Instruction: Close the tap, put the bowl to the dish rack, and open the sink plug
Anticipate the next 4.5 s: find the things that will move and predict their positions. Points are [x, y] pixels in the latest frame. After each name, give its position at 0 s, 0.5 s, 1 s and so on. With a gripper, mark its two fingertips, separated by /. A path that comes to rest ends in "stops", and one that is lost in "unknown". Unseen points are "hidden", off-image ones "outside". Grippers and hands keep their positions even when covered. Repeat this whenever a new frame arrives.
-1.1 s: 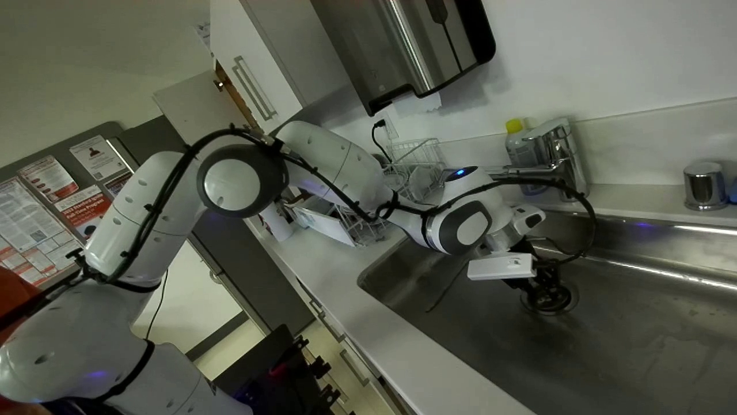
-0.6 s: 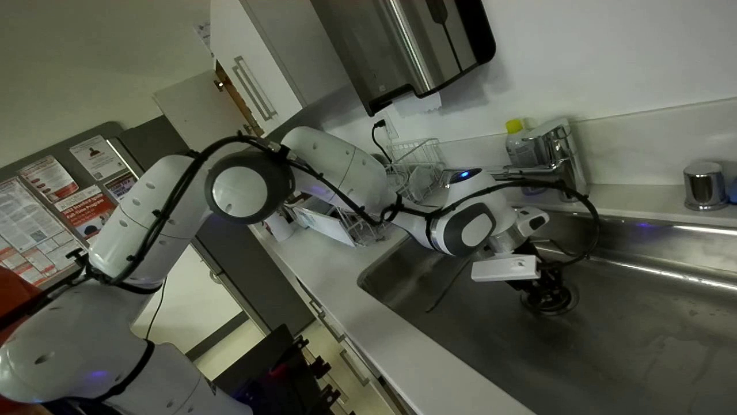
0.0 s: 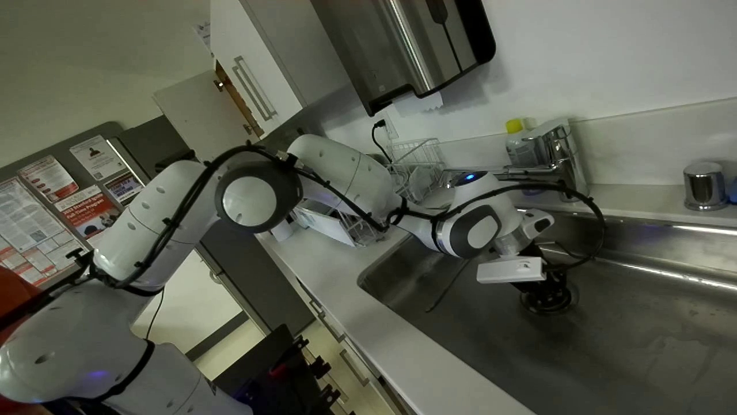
round metal sink plug: [549, 297] [549, 297] [552, 294] [568, 290] [598, 298] [610, 307] stops
gripper: [561, 301]/[546, 302] [558, 303]/[550, 303] [558, 297]/[550, 297] [569, 292]/[560, 292] [609, 302]/[599, 299] [621, 311]/[611, 307] [630, 314]/[601, 303] [630, 307]/[580, 289] [576, 290]/[529, 278] unknown

